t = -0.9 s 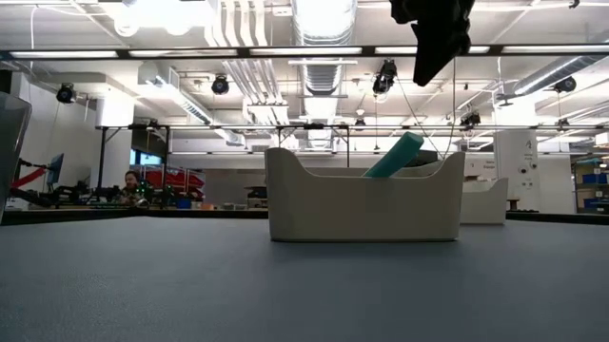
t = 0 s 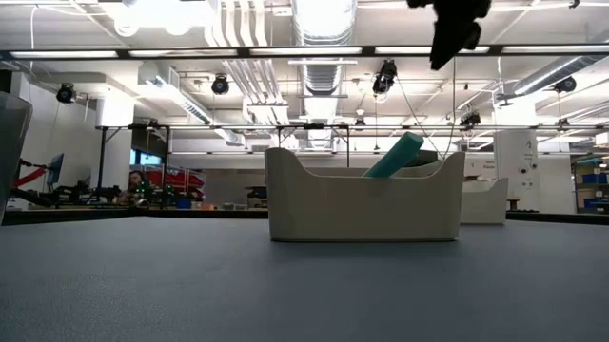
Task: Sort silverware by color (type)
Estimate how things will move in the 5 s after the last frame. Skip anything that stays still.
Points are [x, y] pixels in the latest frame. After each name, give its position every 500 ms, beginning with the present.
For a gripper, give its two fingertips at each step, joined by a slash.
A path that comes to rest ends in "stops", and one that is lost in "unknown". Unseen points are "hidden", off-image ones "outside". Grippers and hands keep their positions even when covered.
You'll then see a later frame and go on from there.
robot's left gripper: outside [79, 22]/[84, 15] [125, 10]/[134, 2] [127, 14]/[130, 3] outside outside [177, 95]/[178, 83] [161, 115]/[161, 106] [162, 107]/[163, 98] [162, 111]/[163, 102] [159, 120]/[160, 111]
robot's right gripper: [432, 66]/[433, 72] [463, 71]/[464, 80] [485, 144]/[488, 149] [506, 179]/[509, 182] stops

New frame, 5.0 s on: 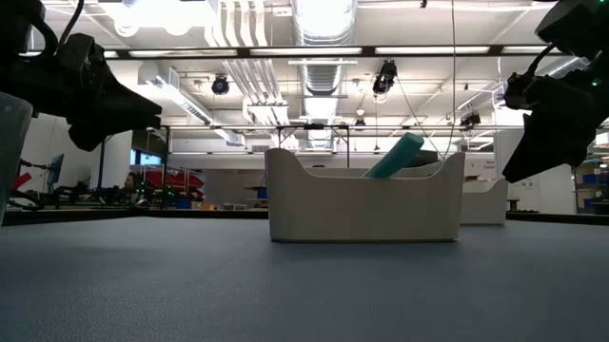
robot's left gripper: [159, 120]/[160, 111] [158, 115]/[159, 106] [158, 111]/[158, 101] [158, 113]/[159, 103] [158, 113]/[159, 103] [159, 108]/[159, 98] stops

